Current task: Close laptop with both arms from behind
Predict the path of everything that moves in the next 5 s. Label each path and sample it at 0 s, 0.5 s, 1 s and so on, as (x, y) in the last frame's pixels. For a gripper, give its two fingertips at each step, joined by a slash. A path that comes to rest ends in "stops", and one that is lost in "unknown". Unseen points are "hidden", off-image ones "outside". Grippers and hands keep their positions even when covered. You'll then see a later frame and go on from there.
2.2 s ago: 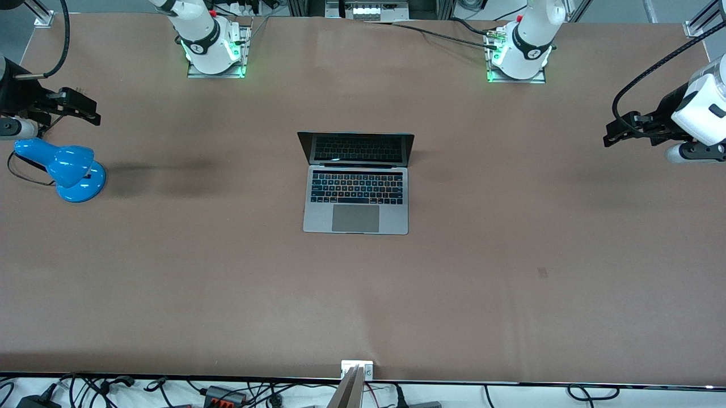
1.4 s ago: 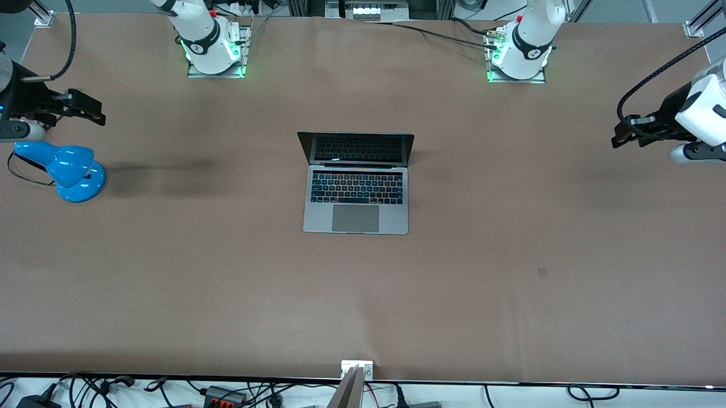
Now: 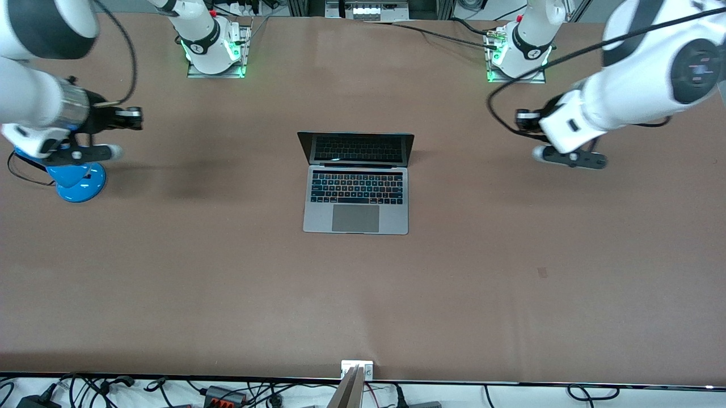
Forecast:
silver laptop: (356, 182) (356, 182) (356, 182) (356, 182) (356, 182) (356, 184) (356, 186) (356, 189) (356, 193) (356, 197) (356, 199)
robot's left gripper: (520, 130)/(520, 130) (469, 129)/(469, 129) (445, 130)/(445, 130) (422, 127)/(422, 127) (409, 123)/(409, 123) (406, 124)/(406, 124) (403, 131)/(403, 131) (401, 136)/(401, 136) (398, 144)/(398, 144) (397, 156)/(397, 156) (394, 176)/(394, 176)
robot's right gripper: (139, 125)/(140, 125) (210, 113)/(210, 113) (242, 107)/(243, 107) (275, 101)/(275, 101) (300, 110)/(300, 109) (310, 127)/(311, 127) (315, 134)/(315, 134) (317, 145)/(317, 145) (313, 157)/(314, 157) (309, 177)/(310, 177) (305, 201)/(306, 201)

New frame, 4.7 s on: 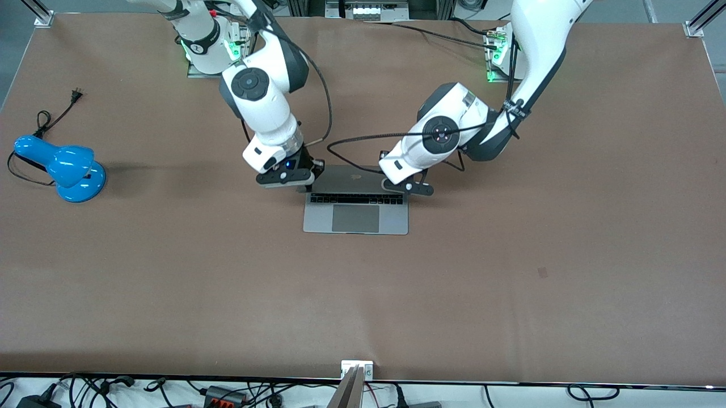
robot's left gripper: (395, 166)/(396, 166) (395, 179)/(395, 179) (394, 189)/(394, 189) (394, 196)/(394, 196) (393, 200)/(393, 200) (393, 201)/(393, 201) (392, 203)/(393, 203) (397, 208)/(397, 208) (422, 205)/(423, 205) (476, 190)/(476, 190) (528, 173)/(528, 173)
robot's right gripper: (308, 188)/(308, 188) (306, 210)/(306, 210) (305, 224)/(306, 224) (307, 229)/(307, 229) (311, 228)/(311, 228) (315, 225)/(315, 225) (315, 225)/(315, 225) (314, 223)/(314, 223) (292, 199)/(292, 199) (214, 166)/(231, 165) (136, 139)/(178, 138)

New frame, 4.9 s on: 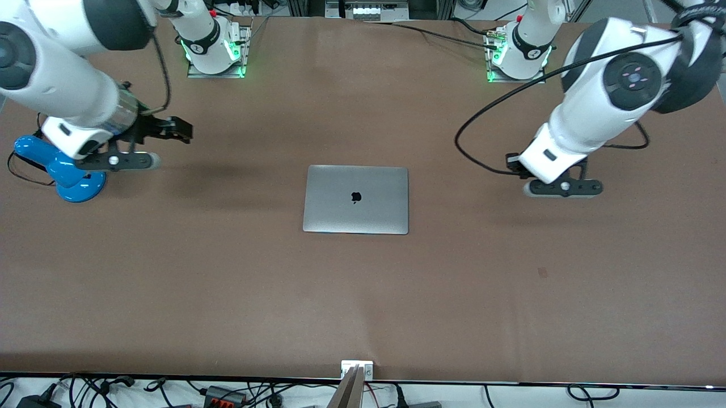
robot's left gripper: (521, 175)/(522, 175) (564, 156)/(565, 156) (594, 146)/(595, 146) (593, 149)/(607, 150) (588, 144)/(631, 147) (580, 143)/(624, 147) (590, 141)/(636, 144) stops
robot's right gripper: (145, 140)/(187, 140) (83, 141)/(126, 139) (59, 142)/(104, 140) (37, 120)/(83, 119) (43, 121)/(88, 121) (45, 126)/(90, 125) stops

